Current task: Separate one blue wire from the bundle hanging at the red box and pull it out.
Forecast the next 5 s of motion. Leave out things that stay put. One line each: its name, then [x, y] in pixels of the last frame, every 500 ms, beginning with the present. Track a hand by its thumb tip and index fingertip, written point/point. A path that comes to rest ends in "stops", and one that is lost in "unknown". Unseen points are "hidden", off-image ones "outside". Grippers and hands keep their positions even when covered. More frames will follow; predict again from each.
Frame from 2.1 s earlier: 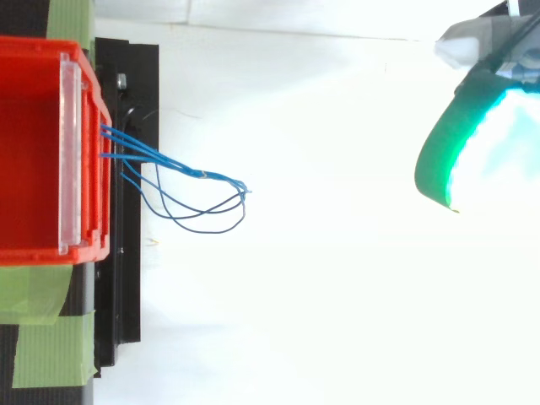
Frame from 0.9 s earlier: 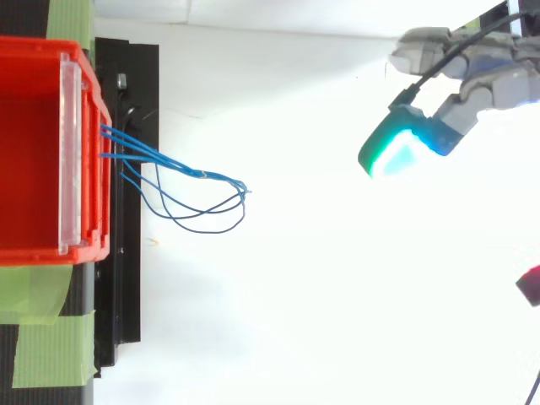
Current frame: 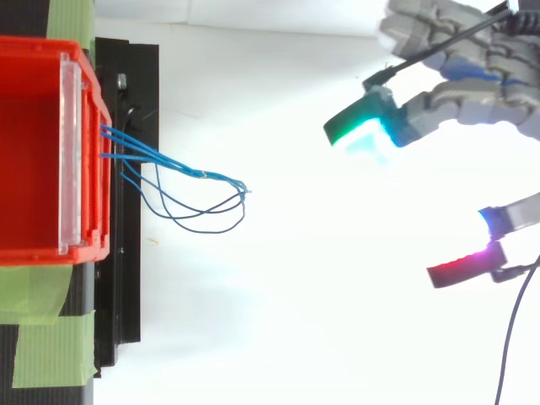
five-fingered robot hand: [427, 260]/[339, 152] [363, 262]/[283, 164] [348, 257]/[262, 152] [304, 239]/[223, 143] [259, 222]/[184, 134] [227, 220]/[155, 136] [221, 235]/[152, 153] [223, 234]/[161, 161] [220, 228]/[172, 167] [215, 220]/[181, 173] [213, 217]/[183, 174]

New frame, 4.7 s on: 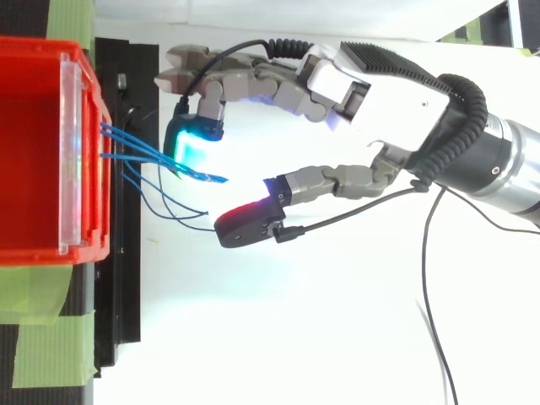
blue wire with yellow mark: [186, 185] [186, 187] [188, 187] [185, 189] [175, 194] [195, 204] [215, 214] [234, 220] [242, 224] [254, 213] [267, 203]
blue wire: [189, 179] [191, 181] [192, 181] [192, 183] [185, 191] [205, 206] [224, 217] [238, 217] [248, 222] [259, 208] [269, 194]
blue wire: [182, 176] [184, 179] [186, 179] [183, 181] [174, 187] [194, 197] [215, 206] [232, 211] [241, 215] [252, 203] [264, 191]
five-fingered robot hand: [213, 215]/[183, 174] [213, 219]/[183, 175] [207, 211]/[178, 175] [200, 209]/[171, 180] [183, 219]/[155, 191] [211, 228]/[182, 204] [239, 236]/[210, 220] [263, 241]/[241, 242] [276, 243]/[256, 253] [300, 236]/[274, 241] [324, 229]/[292, 229]

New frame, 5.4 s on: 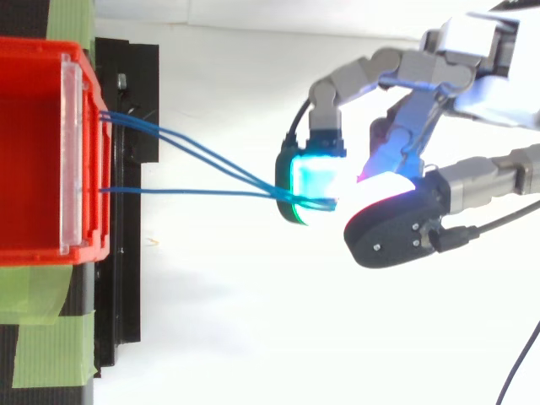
blue wire with yellow mark: [277, 194] [280, 168] [281, 160] [281, 156] [282, 152] [281, 151] [279, 152] [277, 156] stops
blue wire: [277, 182] [281, 157] [282, 149] [283, 145] [283, 142] [282, 141] [280, 142] [278, 146] [279, 150] stops
blue wire: [273, 182] [276, 159] [277, 152] [278, 149] [278, 146] [277, 145] [275, 146] [274, 150] [275, 154] stops
five-fingered robot hand: [343, 224]/[307, 219] [330, 192]/[301, 179] [326, 188]/[295, 164] [324, 190]/[290, 156] [321, 192]/[284, 149] [317, 173]/[283, 146] [314, 164]/[281, 146] [315, 171]/[280, 153] [323, 180]/[282, 161] [332, 186]/[281, 162] [340, 192]/[280, 164]

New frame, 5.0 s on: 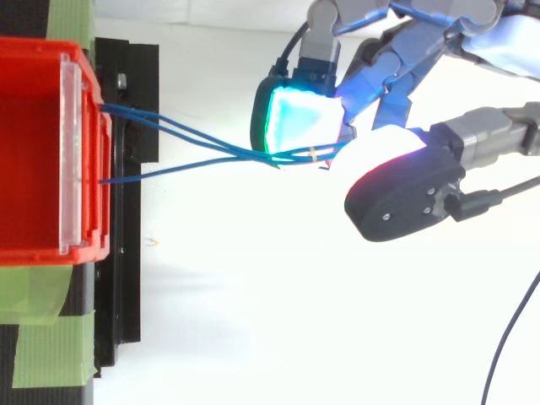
blue wire: [282, 150] [283, 153] [283, 155] [280, 152] [283, 152] [282, 154] [281, 156] [279, 158] [277, 161] [281, 162] [284, 167]
blue wire: [277, 154] [278, 155] [278, 157] [276, 154] [279, 154] [278, 156] [276, 158] [275, 158] [272, 156] [251, 181] [189, 237]
five-fingered robot hand: [340, 192]/[280, 164] [331, 187]/[281, 165] [321, 182]/[282, 166] [323, 199]/[276, 160] [342, 219]/[276, 161] [329, 196]/[279, 165] [323, 189]/[279, 165] [321, 191]/[275, 162] [321, 196]/[270, 159] [327, 206]/[270, 158] [327, 195]/[272, 160]

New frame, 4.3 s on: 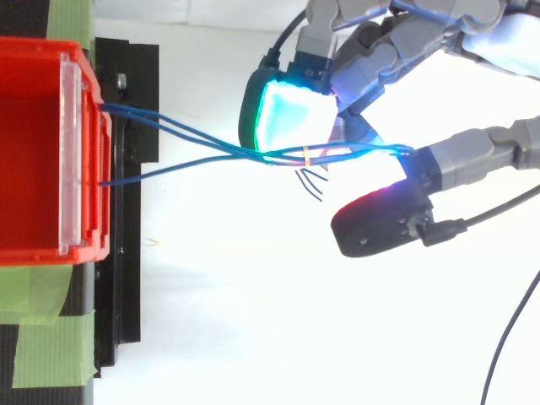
blue wire with yellow mark: [278, 164] [277, 167] [275, 170] [273, 174] [269, 186] [266, 197] [265, 199] [267, 198] [269, 198] [266, 199] [259, 206]
blue wire: [280, 160] [283, 165] [285, 170] [284, 173] [283, 186] [279, 200] [272, 209] [269, 216] [266, 222] [259, 228] [237, 247]
blue wire: [275, 159] [214, 214] [153, 270] [141, 281] [138, 281] stops
five-fingered robot hand: [327, 211]/[269, 158] [327, 200]/[271, 159] [327, 188]/[273, 160] [327, 191]/[278, 170] [332, 204]/[283, 191] [335, 225]/[283, 208] [334, 240]/[277, 208] [343, 240]/[273, 206] [351, 240]/[270, 204] [347, 231]/[270, 205] [331, 219]/[275, 213]

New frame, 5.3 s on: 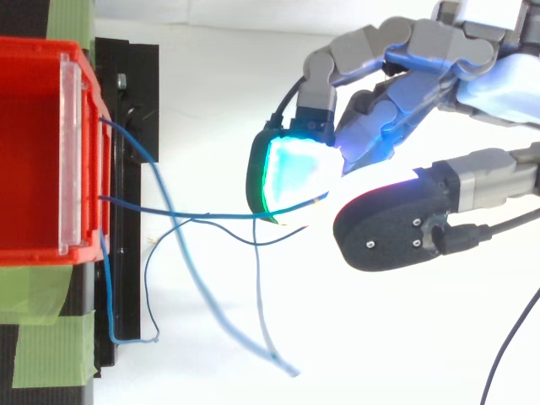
blue wire with yellow mark: [256, 213] [258, 214] [256, 213] [260, 212] [263, 211] [267, 211] [274, 213] stops
blue wire: [218, 268] [142, 299] [140, 299] [147, 276] [153, 254] [162, 227] [171, 202] [171, 199] [167, 188] [163, 184] [163, 181]
blue wire: [137, 283] [132, 286] [133, 289] [136, 280] [138, 272] [138, 266] [135, 265] [138, 263] stops
five-fingered robot hand: [330, 220]/[277, 219] [332, 221]/[282, 223] [332, 228]/[292, 223] [345, 230]/[311, 226] [359, 231]/[330, 229] [375, 234]/[351, 232] [393, 239]/[368, 237] stops

